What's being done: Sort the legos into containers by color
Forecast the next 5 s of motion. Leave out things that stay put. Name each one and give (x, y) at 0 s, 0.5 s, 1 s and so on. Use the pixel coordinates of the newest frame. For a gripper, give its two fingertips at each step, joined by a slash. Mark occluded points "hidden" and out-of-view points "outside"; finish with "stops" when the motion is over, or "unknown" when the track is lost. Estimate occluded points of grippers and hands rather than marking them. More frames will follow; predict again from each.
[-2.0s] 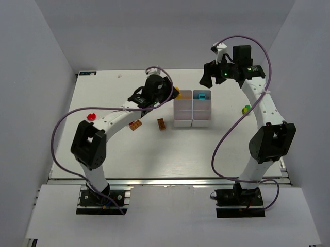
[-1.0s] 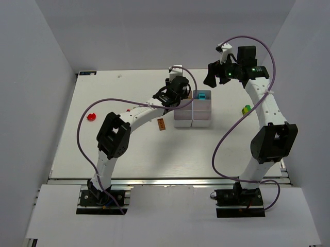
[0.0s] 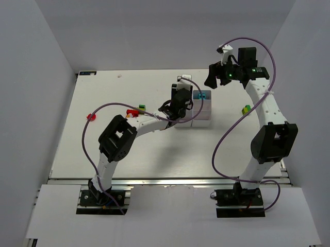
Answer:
left gripper: (174, 93)/(191, 94) (172, 94)/(191, 95) (172, 94)/(190, 96) (161, 79)/(176, 87) (139, 66)/(152, 85) (130, 91)/(141, 110) (129, 95)/(141, 114) (131, 87)/(143, 107) (130, 87)/(142, 106) (129, 87)/(142, 105) (127, 89)/(141, 106)
right gripper: (205, 84)/(215, 88) (205, 84)/(215, 88) (205, 84)/(216, 89) (203, 89)/(214, 92) (206, 90)/(218, 93) (228, 76)/(237, 79) (246, 95)/(259, 95) (241, 99)/(257, 100) (243, 101)/(258, 102) stops

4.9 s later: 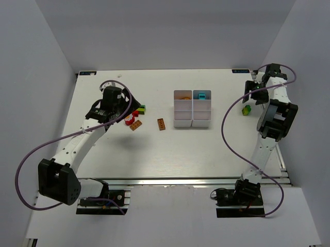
small green lego brick: (248, 108) (248, 108) (248, 108) (248, 108) (248, 108) (248, 108) (247, 109) (231, 101) (202, 87) (191, 91) (183, 96)
small lime lego brick: (245, 111) (245, 111) (245, 111) (245, 111) (245, 111) (245, 111) (245, 111) (228, 103) (199, 89) (189, 93) (180, 98)
left gripper: (127, 89)/(141, 105) (126, 90)/(140, 107) (128, 92)/(140, 109) (128, 92)/(140, 109) (128, 92)/(140, 110) (129, 94)/(140, 111) (129, 92)/(142, 109) (138, 89)/(154, 106) (155, 86)/(173, 103) (157, 83)/(176, 99) (158, 80)/(178, 94)
right gripper: (243, 102)/(257, 104) (243, 102)/(257, 103) (243, 102)/(257, 103) (242, 105)/(256, 109) (243, 105)/(254, 108) (245, 106)/(252, 108) (245, 107)/(251, 109) (228, 99)/(234, 101) (197, 84)/(204, 87) (187, 88)/(194, 91) (179, 93)/(186, 95)

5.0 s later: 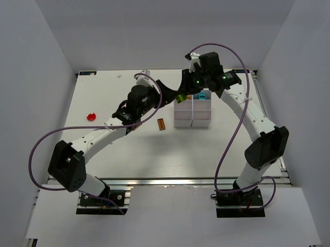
small green lego brick: (183, 96) (183, 96) (183, 96) (193, 92) (201, 101) hidden hidden hidden (198, 108) (200, 108) (202, 109)
small lime lego brick: (180, 98) (181, 98) (181, 98) (179, 102) (175, 105) (171, 106) (171, 106) (171, 106) (171, 106) (174, 104) (181, 100)
left gripper: (159, 80)/(178, 94) (164, 84)/(182, 98) (176, 93)/(182, 98) (178, 99)/(180, 102) (175, 102)/(176, 106) (171, 103)/(173, 107) (171, 103)/(172, 108) (171, 103)/(172, 108) (171, 103)/(172, 108) (174, 101)/(176, 105) (180, 97)/(182, 101)
right gripper: (179, 93)/(186, 95) (179, 93)/(186, 95) (179, 93)/(186, 95) (190, 90)/(196, 91) (199, 101)/(204, 103) (199, 97)/(206, 102) (197, 99)/(205, 104) (196, 101)/(206, 107) (194, 100)/(205, 109) (199, 97)/(210, 106) (205, 94)/(216, 103)

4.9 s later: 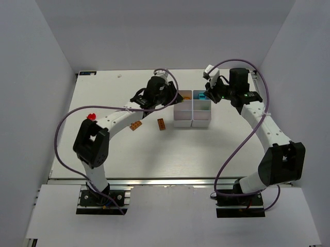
small lime lego brick: (181, 100) hidden hidden hidden (181, 109) stops
small green lego brick: hidden hidden hidden hidden hidden (142, 107) (142, 107) (142, 107) (142, 107) (143, 108) (148, 90)
long lime lego brick: hidden hidden hidden hidden hidden (139, 110) (139, 110) (139, 110) (140, 110) (140, 111) (145, 94)
long red lego brick: hidden hidden hidden hidden hidden (133, 112) (133, 112) (133, 112) (133, 112) (133, 112) (139, 98)
left gripper: (180, 96)/(183, 100) (177, 104)/(180, 106) (179, 105)/(184, 105) (177, 105)/(184, 105) (157, 82)/(166, 99) (136, 97)/(152, 100) (132, 103)/(149, 103) (132, 105)/(150, 106) (136, 107)/(148, 107) (139, 107)/(147, 107) (145, 88)/(149, 90)
right gripper: (205, 94)/(216, 103) (207, 96)/(219, 104) (207, 100)/(219, 108) (205, 101)/(218, 108) (190, 104)/(203, 108) (181, 104)/(194, 106) (180, 106)/(193, 108) stops

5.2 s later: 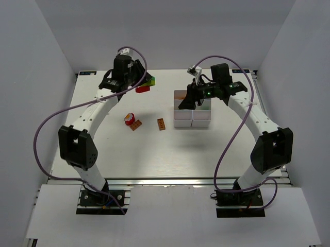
small green lego brick: (152, 79) (156, 76) (155, 72) (151, 73) (147, 75) (148, 76) (149, 76) (150, 75) (150, 75) (150, 77) (153, 80)
long lime lego brick: (149, 83) (154, 81) (156, 77) (152, 78) (148, 80) (149, 82) (149, 83) (151, 82) hidden (156, 91) (170, 85)
long red lego brick: (143, 89) (152, 89) (157, 86) (152, 88) (148, 90) (149, 92) (150, 92) (151, 92) (151, 92) (154, 97) (170, 95)
left gripper: (148, 76)/(151, 80) (153, 75)/(153, 79) (153, 71)/(152, 76) (148, 72)/(148, 77) (145, 73)/(145, 78) (146, 74)/(146, 79) (147, 74)/(147, 79) (148, 74)/(148, 78) (148, 74)/(148, 78) (149, 75)/(148, 80) (152, 77)/(151, 82)
right gripper: (179, 108)/(193, 109) (174, 102)/(190, 102) (168, 94)/(183, 97) (160, 92)/(173, 98) (153, 95)/(163, 103) (150, 91)/(158, 99) (147, 88)/(155, 95) (147, 85)/(154, 92) (147, 85)/(153, 90) (150, 89)/(156, 95) (167, 87)/(174, 93)

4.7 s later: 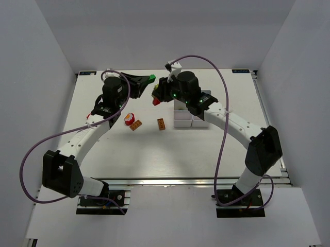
small green lego brick: (152, 78) (155, 81) (185, 98) (202, 103) (201, 106) (200, 108) stops
long lime lego brick: (156, 91) (184, 80) (212, 74) (220, 74) (221, 76) (220, 76) (211, 79) (200, 81) (195, 84) (192, 86) (192, 86)
long red lego brick: (157, 100) (183, 89) (210, 83) (217, 84) (217, 85) (216, 86) (207, 89) (196, 92) (193, 95) (191, 96) (190, 97)
left gripper: (150, 76)/(150, 81) (153, 79)/(152, 84) (184, 95)/(181, 99) (202, 100)/(198, 104) (203, 102)/(198, 106) (202, 100)/(191, 105) (171, 81)/(186, 97) (161, 86)/(186, 102) (176, 93)/(188, 101) (186, 96)/(188, 100) (187, 97)/(188, 100)
right gripper: (153, 93)/(159, 98) (180, 82)/(187, 88) (208, 76)/(214, 82) (216, 76)/(221, 83) (217, 78)/(222, 84) (216, 78)/(221, 85) (207, 82)/(213, 87) (197, 84)/(203, 88) (193, 86)/(198, 90) (190, 87)/(196, 91) (189, 88)/(195, 92)

